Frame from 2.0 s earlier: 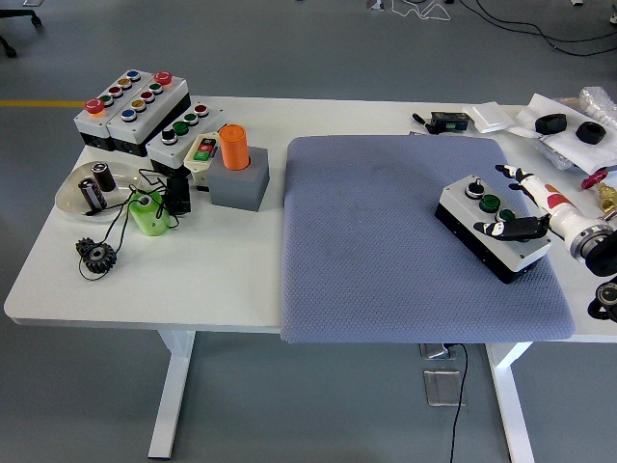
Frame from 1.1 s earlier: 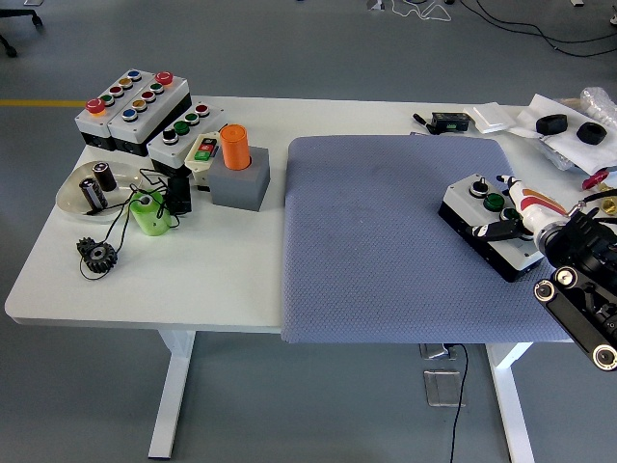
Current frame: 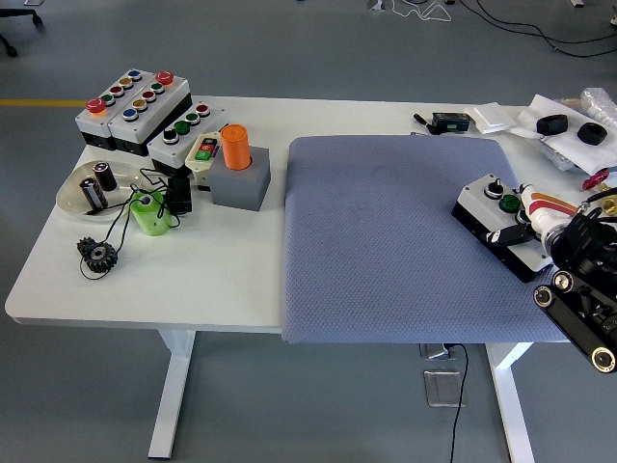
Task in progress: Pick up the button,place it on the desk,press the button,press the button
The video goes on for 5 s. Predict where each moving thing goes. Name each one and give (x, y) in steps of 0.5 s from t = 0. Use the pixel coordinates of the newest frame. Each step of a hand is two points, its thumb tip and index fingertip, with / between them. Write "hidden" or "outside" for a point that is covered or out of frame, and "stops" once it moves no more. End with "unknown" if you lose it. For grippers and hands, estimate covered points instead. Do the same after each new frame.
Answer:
white and black four-button control box: (510, 228) (496, 184) (416, 227) (412, 255) (419, 253) (424, 255) stops
white and black robot hand: (481, 236)/(514, 191) (469, 201)/(505, 148) (404, 255)/(393, 188) (402, 282)/(381, 222) (408, 280)/(389, 221) (416, 282)/(394, 221) (428, 272)/(406, 201) (444, 228)/(439, 153) (446, 234)/(444, 192) (451, 242)/(457, 220) (455, 253)/(463, 233)

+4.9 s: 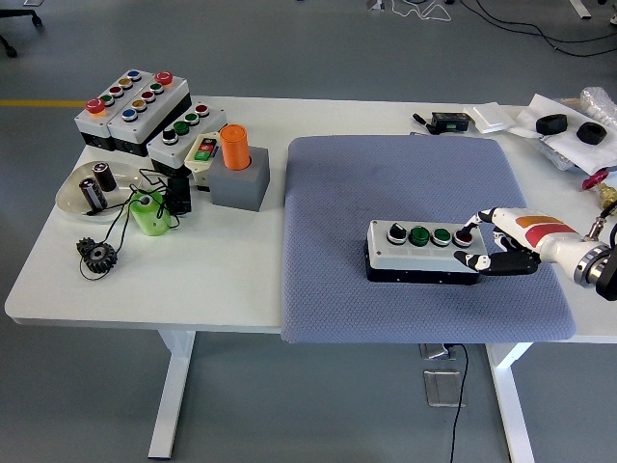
white and black robot hand: (455, 254)/(463, 233) (451, 251)/(458, 232) (435, 247)/(441, 232) (431, 254)/(438, 235) (456, 198)/(459, 183) (516, 140)/(512, 119) outside (603, 180)/(577, 150) (597, 178)/(570, 155) (592, 179)/(565, 162) (596, 178)/(568, 160)

